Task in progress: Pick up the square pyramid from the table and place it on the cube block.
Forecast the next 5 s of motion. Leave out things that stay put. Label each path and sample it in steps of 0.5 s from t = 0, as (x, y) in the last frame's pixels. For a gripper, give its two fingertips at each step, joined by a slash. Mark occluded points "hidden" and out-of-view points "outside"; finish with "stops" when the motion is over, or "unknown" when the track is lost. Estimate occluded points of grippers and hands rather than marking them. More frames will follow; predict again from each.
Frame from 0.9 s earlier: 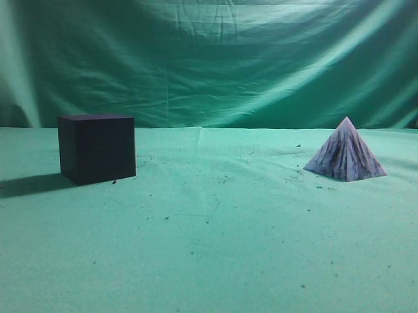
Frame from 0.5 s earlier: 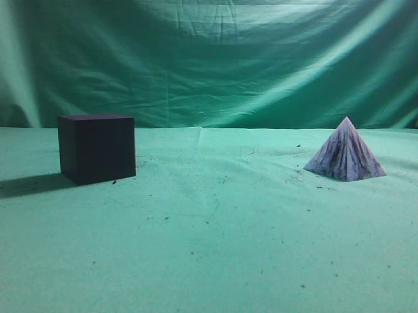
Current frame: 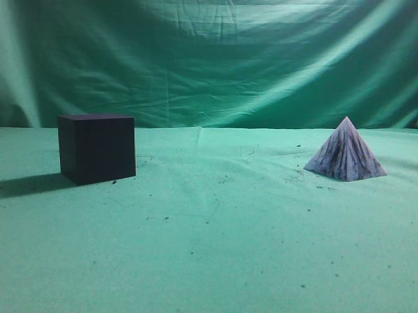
marbled square pyramid: (346, 155) (346, 155) (346, 155) (346, 155) (346, 155) (346, 155) (341, 155) (332, 156) (324, 130) (271, 110) (178, 102)
black robot gripper: outside outside outside outside outside (360, 69)/(398, 65) (320, 115)/(370, 109) (314, 164)/(361, 152) (309, 148)/(349, 137) (258, 122)/(295, 114) (163, 112)/(203, 105)

